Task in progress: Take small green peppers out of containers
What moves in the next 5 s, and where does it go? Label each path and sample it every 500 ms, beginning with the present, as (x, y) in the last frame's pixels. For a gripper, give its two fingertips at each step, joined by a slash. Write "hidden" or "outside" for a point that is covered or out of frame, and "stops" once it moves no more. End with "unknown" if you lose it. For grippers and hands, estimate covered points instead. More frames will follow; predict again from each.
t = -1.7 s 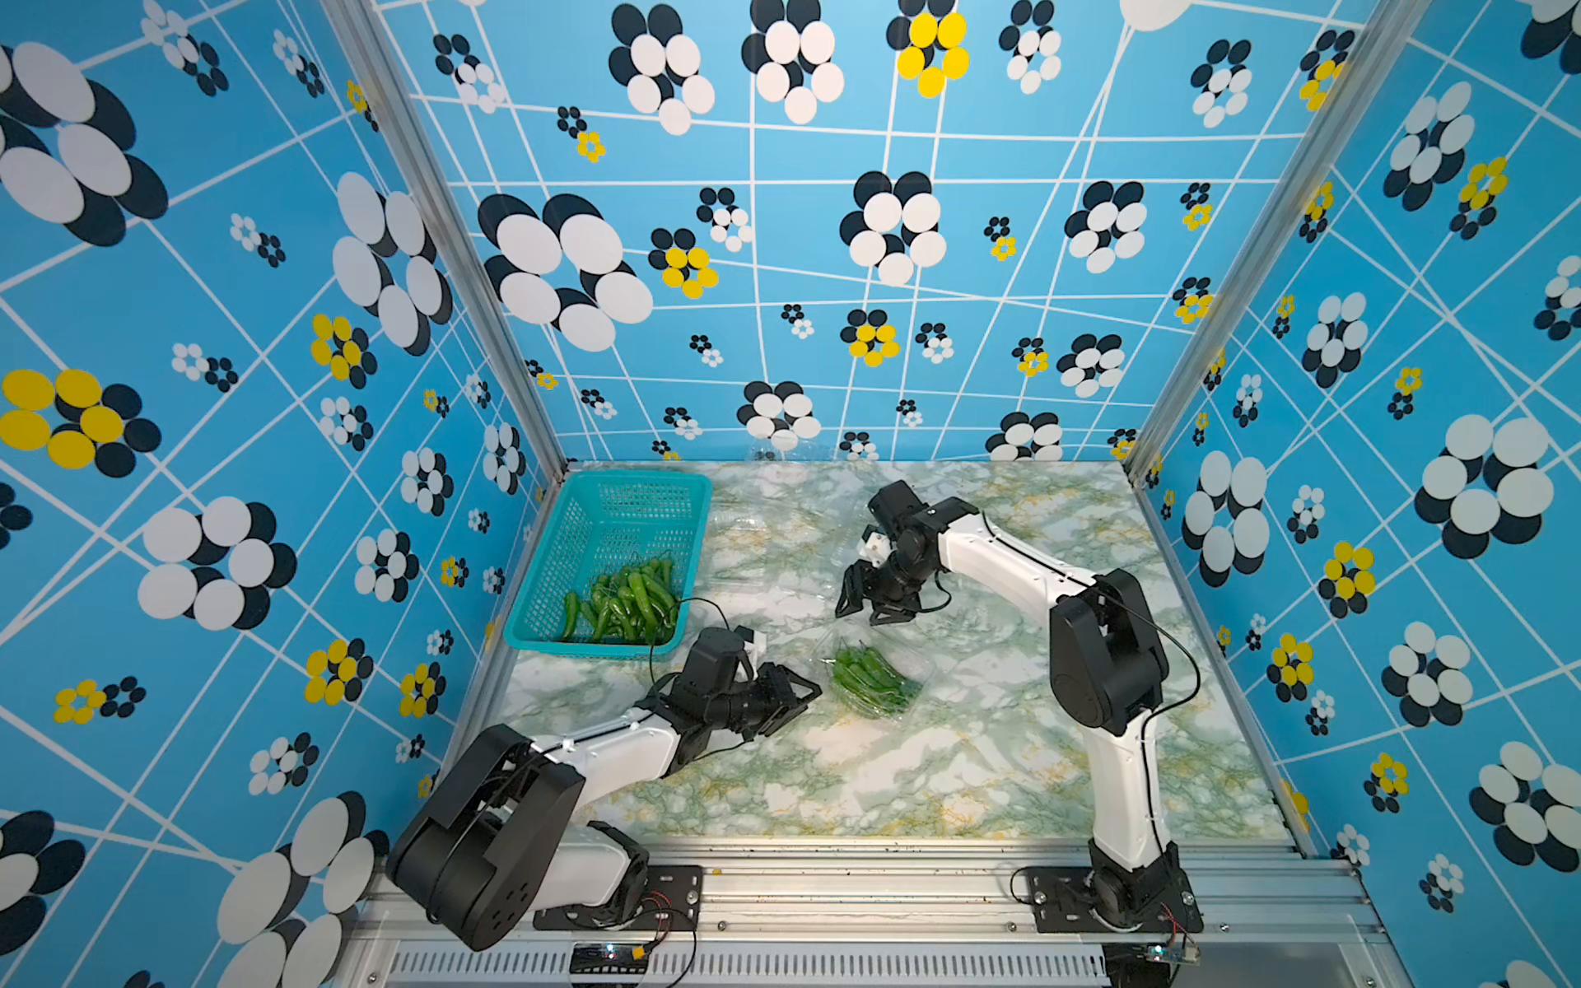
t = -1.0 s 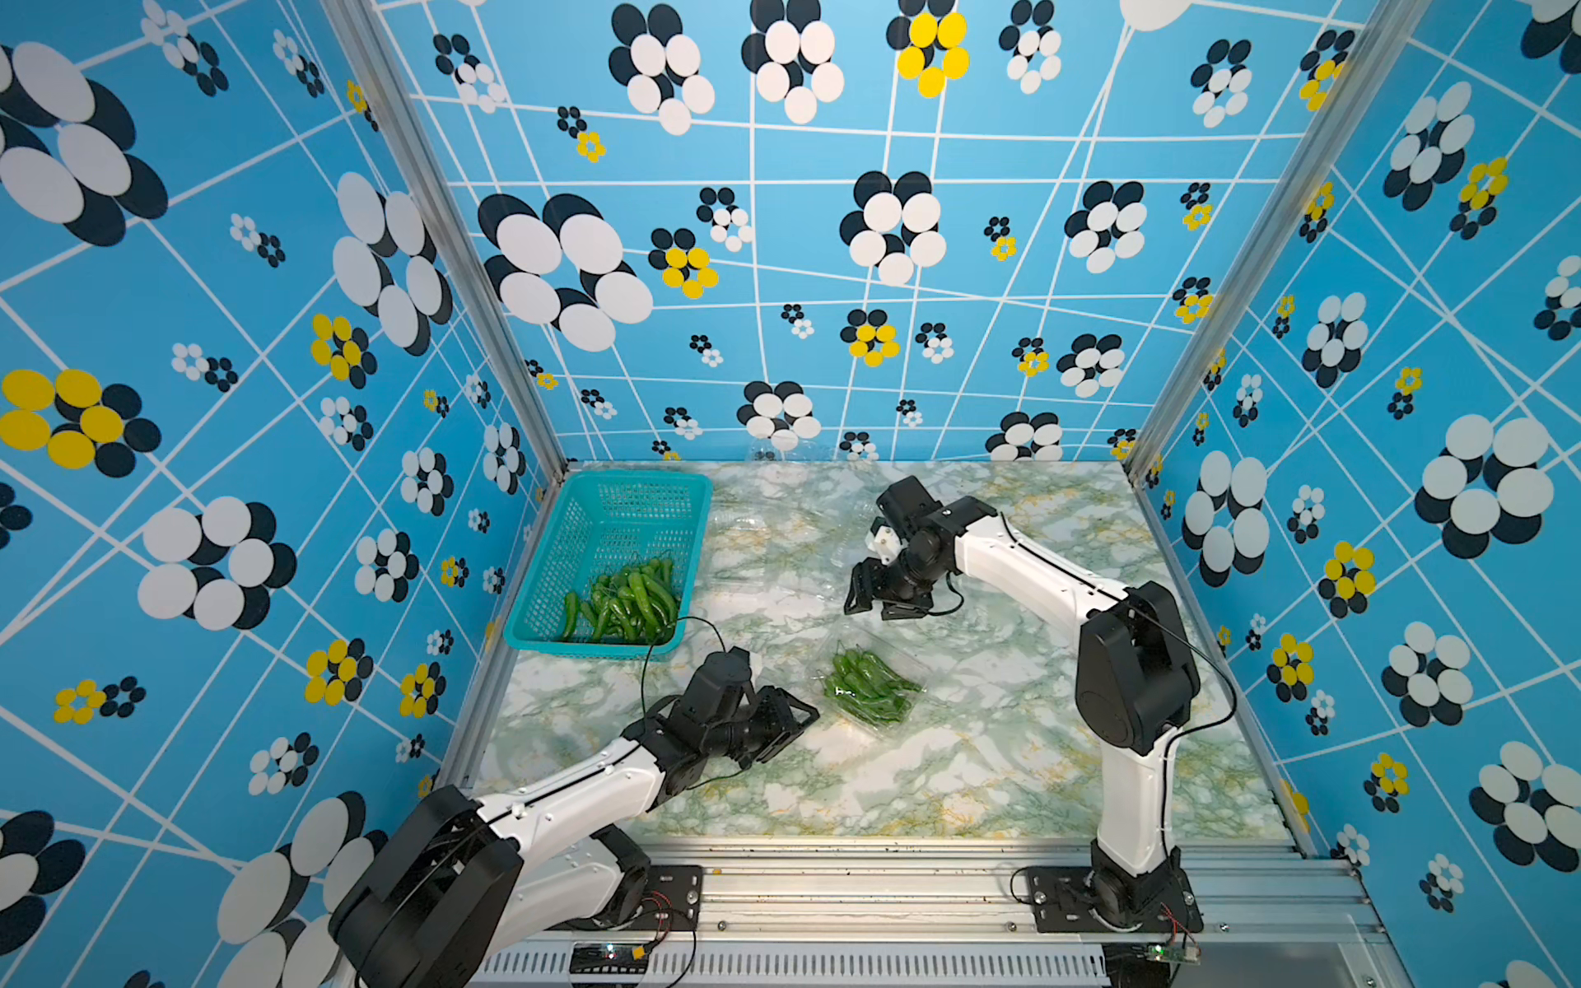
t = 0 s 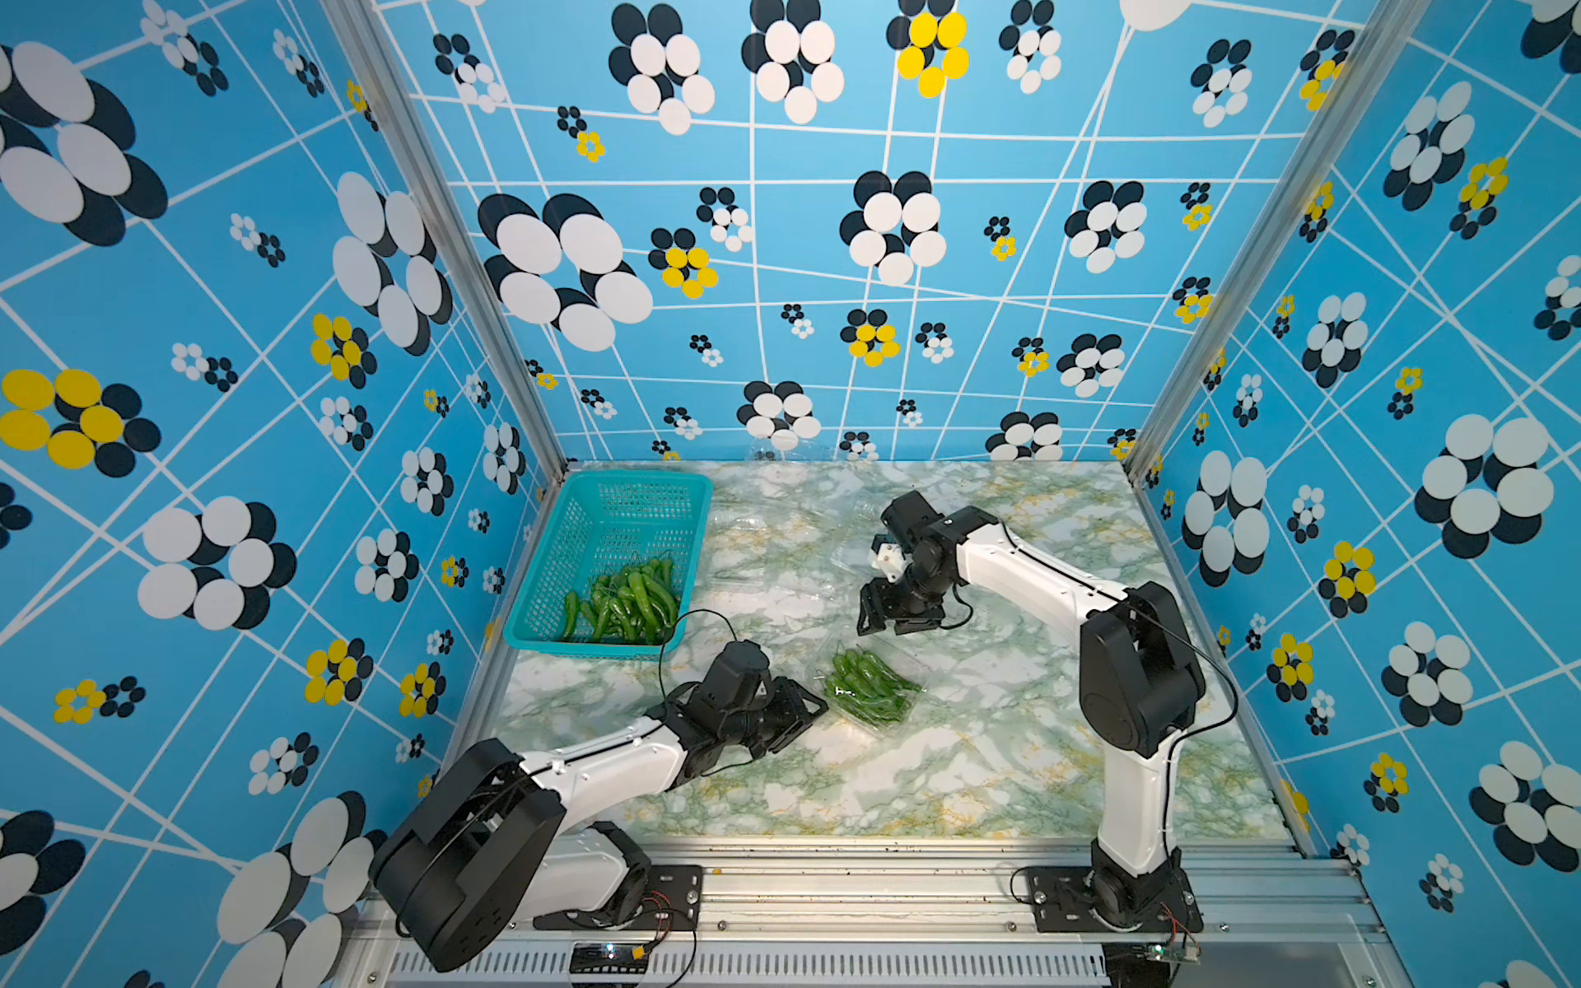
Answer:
clear plastic clamshell container: (867, 689) (867, 687) (867, 680) (867, 670) (867, 659) (872, 640) (860, 647) stops
small green pepper: (867, 674) (867, 673) (866, 666) (866, 657) (865, 647) (867, 630) (857, 647) stops
small green pepper: (862, 687) (864, 685) (863, 678) (862, 669) (860, 659) (865, 642) (855, 655) stops
small green pepper: (855, 694) (855, 692) (854, 686) (853, 678) (852, 669) (855, 650) (847, 664) stops
small green pepper: (874, 692) (874, 690) (873, 683) (871, 672) (870, 662) (874, 642) (865, 657) stops
small green pepper: (892, 677) (892, 675) (891, 669) (889, 659) (887, 650) (887, 630) (874, 645) stops
robot's left gripper: (811, 722)/(826, 708) (814, 719)/(829, 705) (816, 711)/(830, 697) (822, 700)/(835, 687) (830, 674)/(834, 670) (835, 651)/(835, 651) stops
robot's right gripper: (860, 633)/(895, 632) (861, 639)/(895, 639) (859, 644)/(892, 645) (856, 644)/(888, 645) (860, 609)/(895, 607) (876, 585)/(909, 576) (840, 658)/(869, 640) (827, 669)/(858, 650) (834, 672)/(861, 655) (836, 669)/(862, 653) (848, 665)/(848, 665)

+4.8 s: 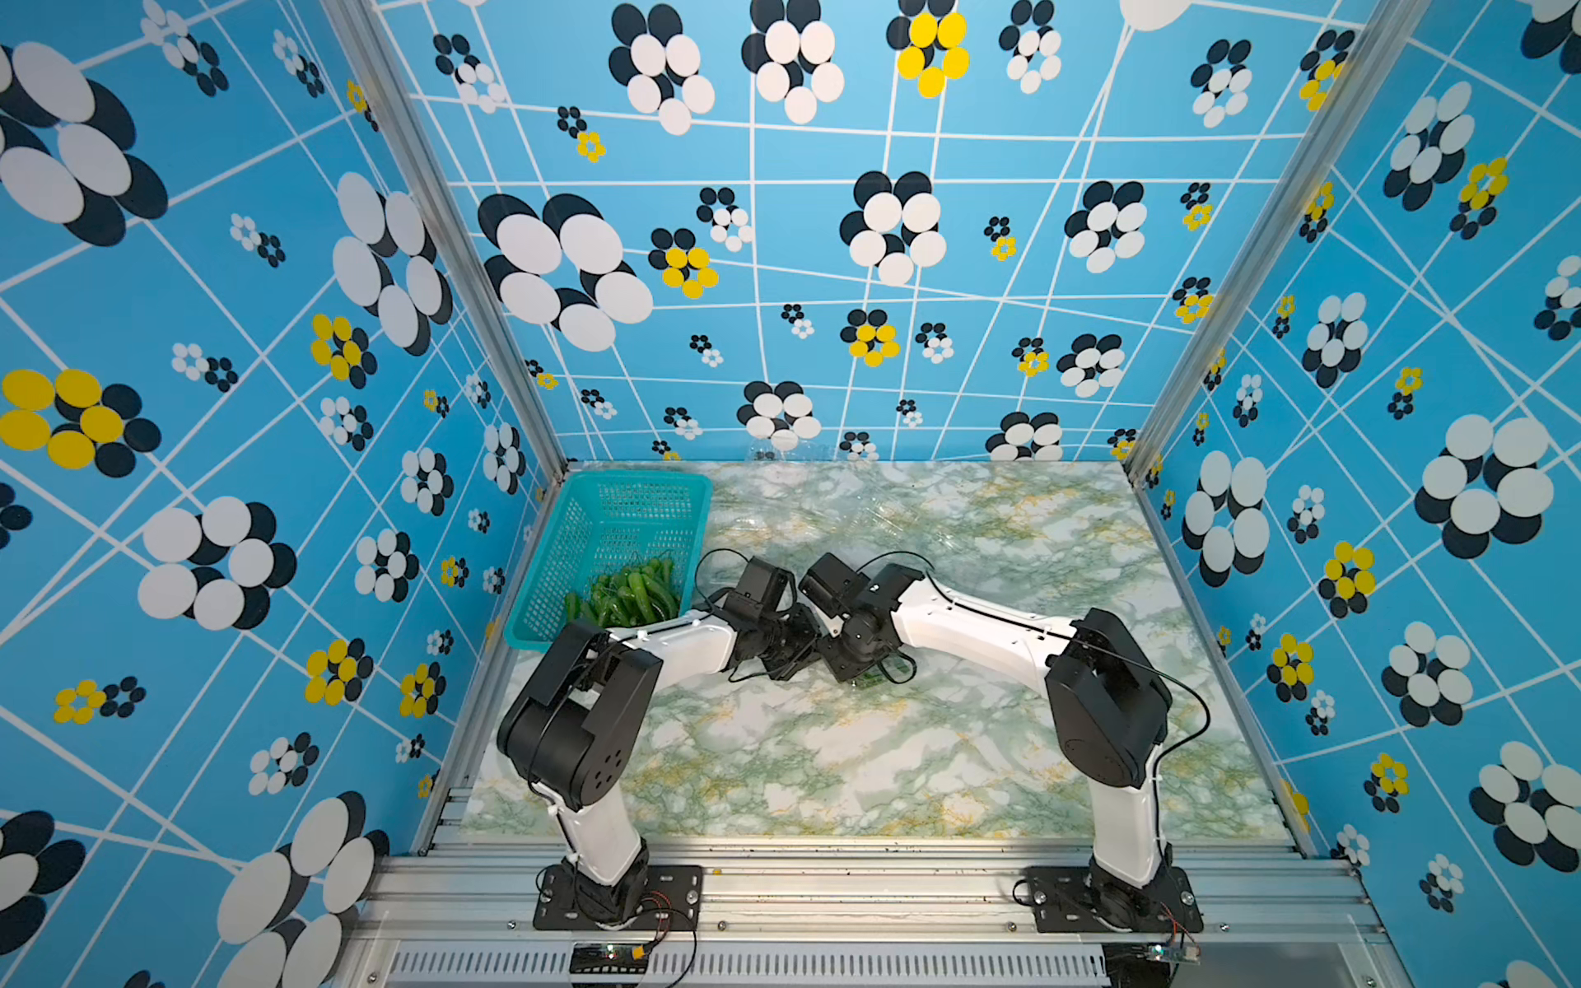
clear plastic clamshell container: (860, 650) (858, 647) (857, 645) (855, 650) (850, 652) (845, 652) (843, 650) (832, 638) (818, 623) (803, 591) (788, 548)
small green pepper: (860, 652) (858, 652) (857, 652) (855, 655) (850, 655) (845, 652) (843, 650) (829, 641) (812, 629) (797, 628) (783, 632)
small green pepper: (855, 659) (854, 661) (852, 662) (852, 664) (847, 662) (842, 659) (840, 657) (826, 648) (810, 637) (794, 638) (778, 647)
small green pepper: (847, 667) (845, 668) (842, 669) (842, 672) (840, 669) (835, 667) (833, 665) (820, 655) (804, 644) (788, 646) (771, 657)
small green pepper: (867, 659) (866, 659) (865, 659) (862, 662) (857, 662) (852, 659) (850, 657) (836, 648) (819, 637) (803, 636) (788, 642)
small green pepper: (880, 650) (880, 650) (880, 650) (874, 655) (867, 655) (860, 652) (858, 650) (844, 641) (827, 629) (814, 626) (803, 627)
robot's left gripper: (829, 652)/(829, 651) (830, 652)/(830, 652) (825, 665)/(825, 665) (826, 658)/(826, 657) (832, 658)/(832, 658) (833, 661)/(834, 661) (838, 656)/(838, 656) (838, 654)/(838, 654) (816, 649)/(816, 648) (762, 652)/(762, 652) (747, 669)/(765, 653)
robot's right gripper: (840, 668)/(853, 659) (851, 660)/(852, 660) (886, 588)/(887, 588) (869, 629)/(892, 611) (838, 684)/(863, 650) (843, 690)/(867, 657) (856, 678)/(875, 653) (871, 652)/(872, 651) (847, 609)/(848, 608) (825, 574)/(826, 573) (803, 555)/(832, 541)

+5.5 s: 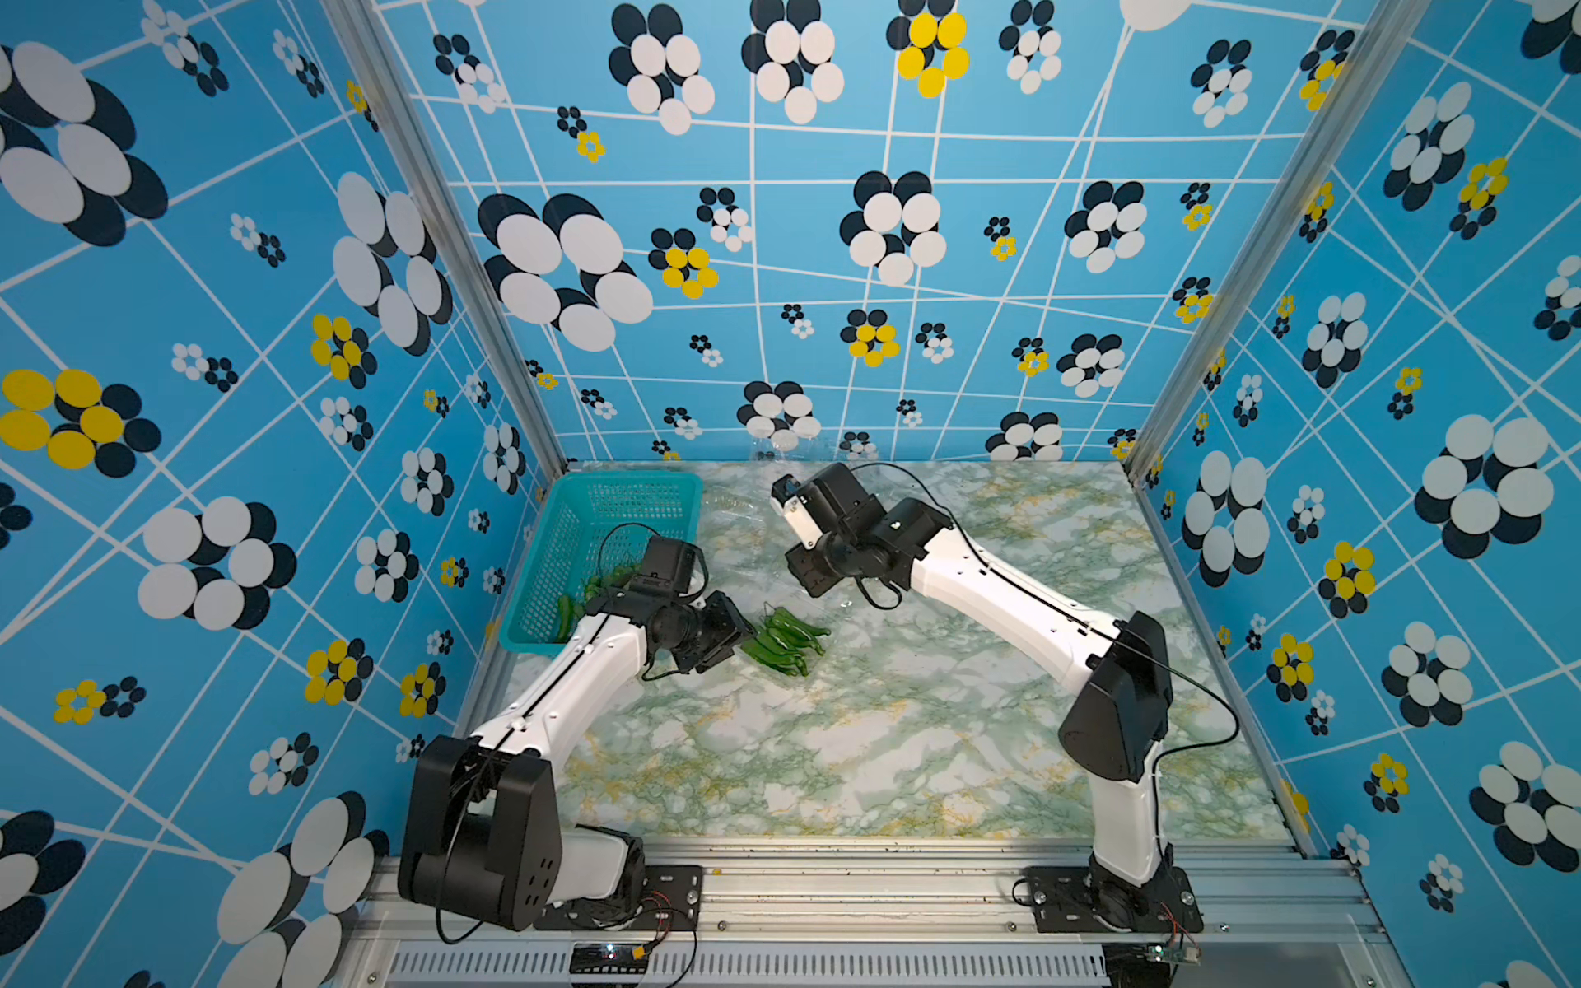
small green pepper: (781, 635) (778, 637) (777, 637) (764, 634) (720, 616) (675, 597) (638, 584) (628, 589) stops
robot's left gripper: (734, 650)/(755, 633) (706, 630)/(727, 611) (692, 630)/(713, 610) (688, 631)/(708, 611) (664, 628)/(683, 607) (612, 625)/(628, 600) (625, 649)/(643, 623) (711, 661)/(738, 643) (762, 640)/(786, 625) stops
robot's right gripper: (792, 570)/(812, 555) (774, 642)/(790, 628) (773, 623)/(787, 609) (779, 627)/(781, 624) (773, 602)/(775, 600) (682, 551)/(684, 550) (623, 580)/(646, 565) (727, 502)/(757, 486) (862, 529)/(888, 521) (874, 551)/(898, 545) (872, 552)/(895, 546)

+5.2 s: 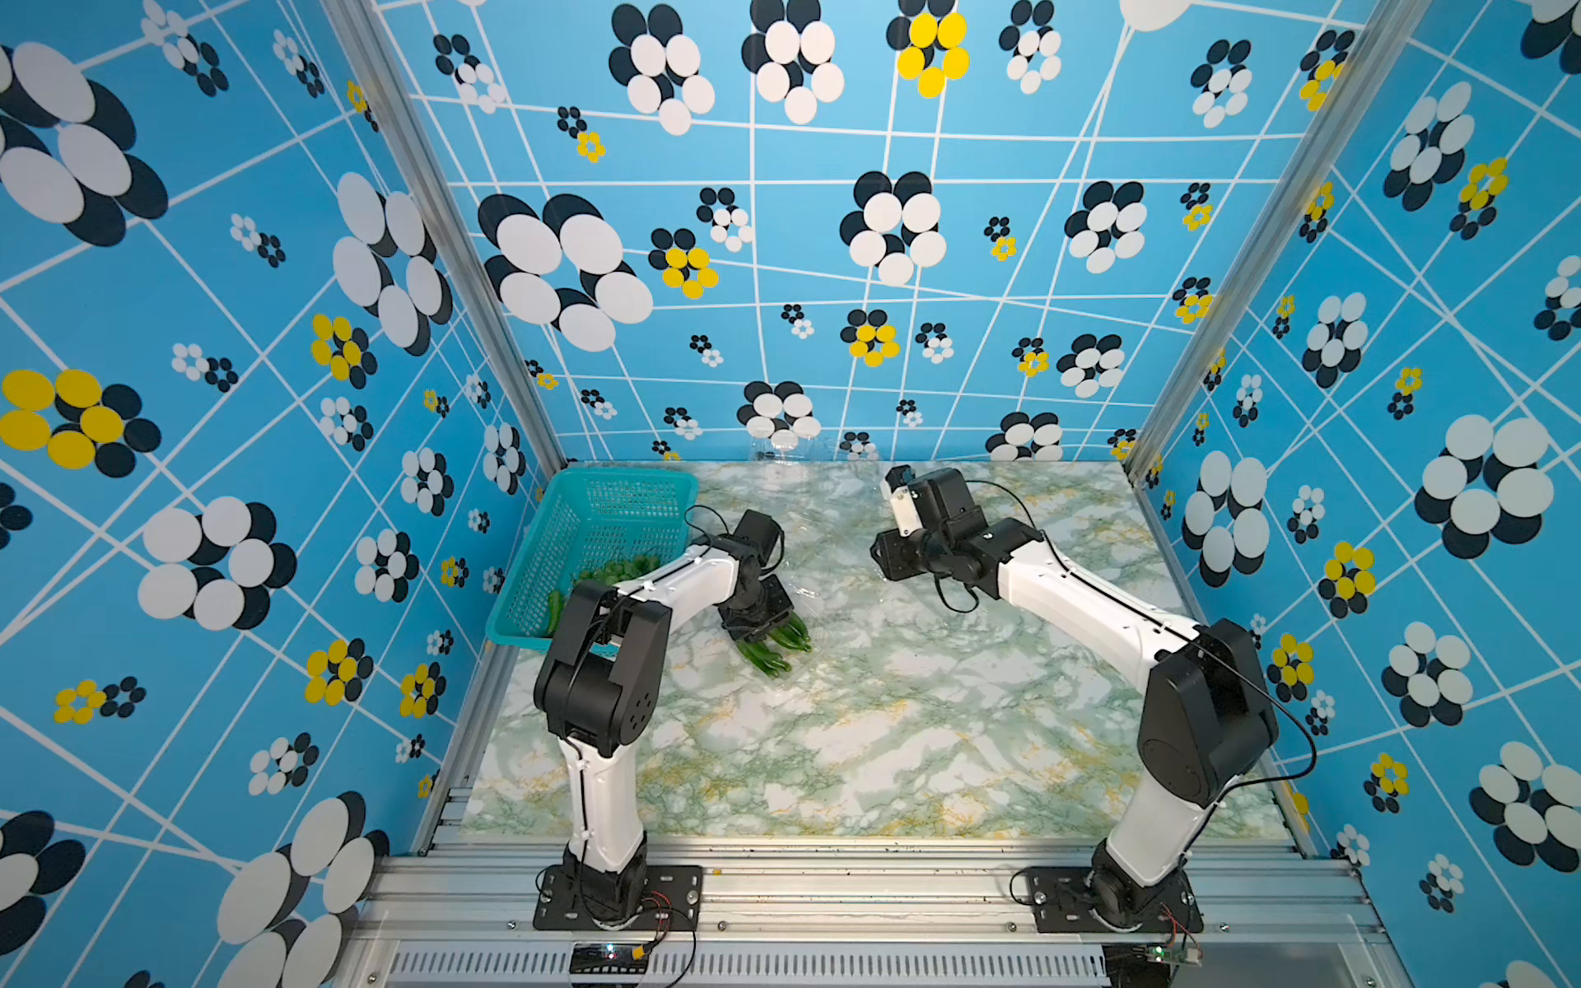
small green pepper: (763, 637) (759, 627) (646, 601) (612, 603) stops
small green pepper: (756, 652) (758, 654) (758, 653) (758, 652) (761, 651) (764, 649) (771, 645) (756, 580) (598, 610) stops
robot's left gripper: (766, 635)/(782, 626) (772, 628)/(778, 624) (665, 573)/(671, 567) (607, 595)/(627, 575) (745, 593)/(773, 578) (773, 625)/(799, 609) (784, 616)/(791, 611) (752, 557)/(759, 553) (591, 604)/(605, 588) (686, 588)/(713, 569) (759, 631)/(788, 617)
robot's right gripper: (872, 552)/(895, 546) (872, 547)/(894, 541) (842, 522)/(862, 518) (823, 547)/(844, 543) (879, 566)/(903, 563) (915, 580)/(941, 579) (914, 582)/(939, 581) (900, 554)/(924, 553) (853, 553)/(876, 552) (859, 567)/(882, 564) (892, 595)/(916, 593)

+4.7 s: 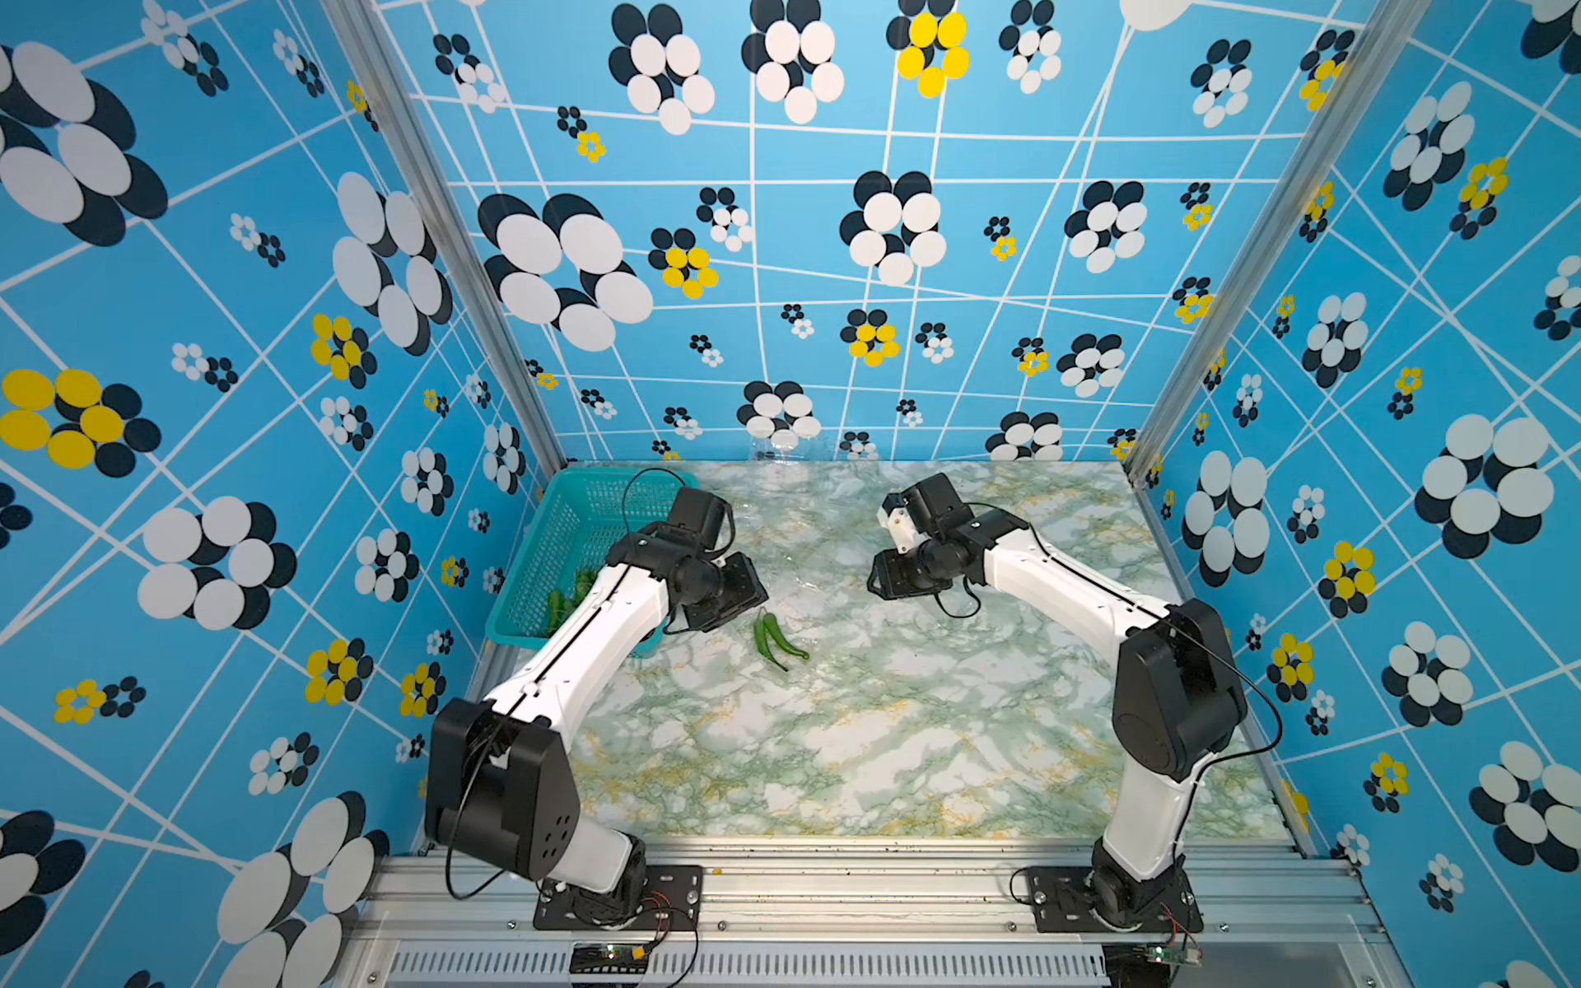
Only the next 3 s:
small green pepper: (768, 645) (768, 645) (766, 644) (733, 622) (601, 595) stops
small green pepper: (783, 637) (785, 636) (790, 629) (752, 609) (621, 587) stops
robot's left gripper: (737, 613)/(766, 597) (765, 628)/(794, 615) (775, 631)/(788, 625) (762, 573)/(768, 570) (590, 589)/(606, 578) (578, 603)/(632, 579) (612, 591)/(671, 583)
robot's right gripper: (869, 587)/(893, 584) (900, 596)/(925, 594) (911, 592)/(935, 590) (915, 577)/(942, 576) (948, 574)/(986, 574) (1021, 591)/(1086, 599) (1029, 603)/(1094, 609)

